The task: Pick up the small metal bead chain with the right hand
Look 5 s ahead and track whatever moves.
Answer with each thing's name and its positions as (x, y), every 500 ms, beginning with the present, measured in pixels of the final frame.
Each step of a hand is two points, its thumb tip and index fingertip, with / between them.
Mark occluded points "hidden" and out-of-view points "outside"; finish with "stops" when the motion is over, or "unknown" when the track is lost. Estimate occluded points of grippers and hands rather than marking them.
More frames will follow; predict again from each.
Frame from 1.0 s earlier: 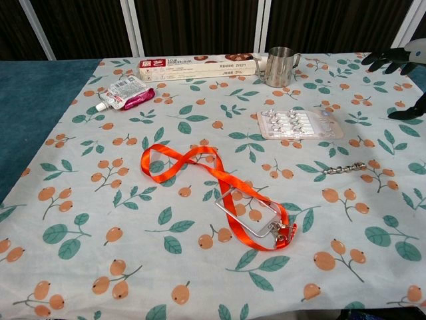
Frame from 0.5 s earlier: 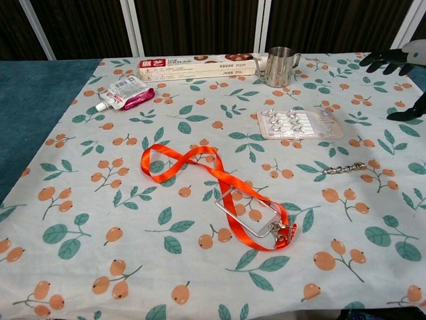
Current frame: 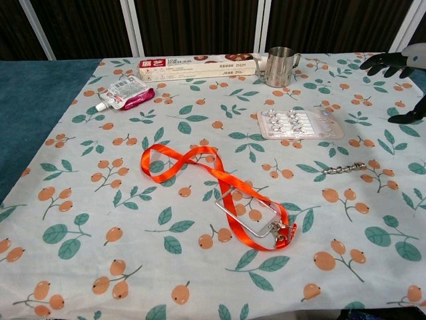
right robot hand: (388, 120)/(360, 68) (404, 151)/(371, 109) (387, 169)/(365, 140) (364, 170)/(350, 154) (359, 171)/(350, 159) (356, 173)/(350, 164) (352, 172)/(349, 167) stops

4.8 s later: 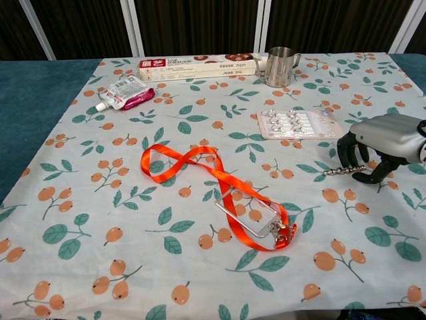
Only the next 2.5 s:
small metal bead chain: (344, 171) (345, 172) (345, 172) (345, 164) (349, 140) (314, 92)
right robot hand: (353, 175)/(345, 167) (351, 175)/(348, 169) (349, 174)/(349, 170) (350, 167)/(350, 162) (353, 143)/(353, 138) (323, 95)/(324, 90)

